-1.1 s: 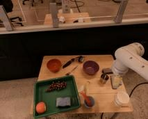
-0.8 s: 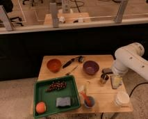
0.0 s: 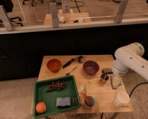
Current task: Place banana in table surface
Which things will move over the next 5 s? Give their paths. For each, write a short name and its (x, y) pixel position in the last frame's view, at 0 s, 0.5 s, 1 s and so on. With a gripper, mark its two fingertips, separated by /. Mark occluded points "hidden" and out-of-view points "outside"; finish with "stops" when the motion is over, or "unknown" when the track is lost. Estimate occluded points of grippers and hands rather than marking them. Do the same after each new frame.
robot's right gripper: (115, 87)/(110, 70) (115, 87)/(110, 70) (115, 87)/(110, 70) (115, 87)/(110, 70) (110, 86)/(104, 69) (99, 89)/(89, 74) (96, 96)/(84, 83) (96, 95)/(84, 83) (93, 94)/(80, 84) (92, 93)/(81, 87) (88, 91)/(85, 89)

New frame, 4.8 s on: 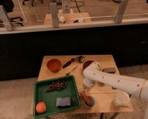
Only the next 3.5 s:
partly peeled banana: (84, 88) (86, 87) (97, 79) (105, 75) (93, 79) (83, 82) (85, 83) (86, 86)
robot's right gripper: (89, 92)/(83, 89) (90, 87)/(89, 87) (100, 79)/(100, 78) (111, 76)/(110, 75) (100, 78)/(99, 77) (86, 82)/(85, 82) (88, 83)/(87, 83) (91, 87)/(88, 84)

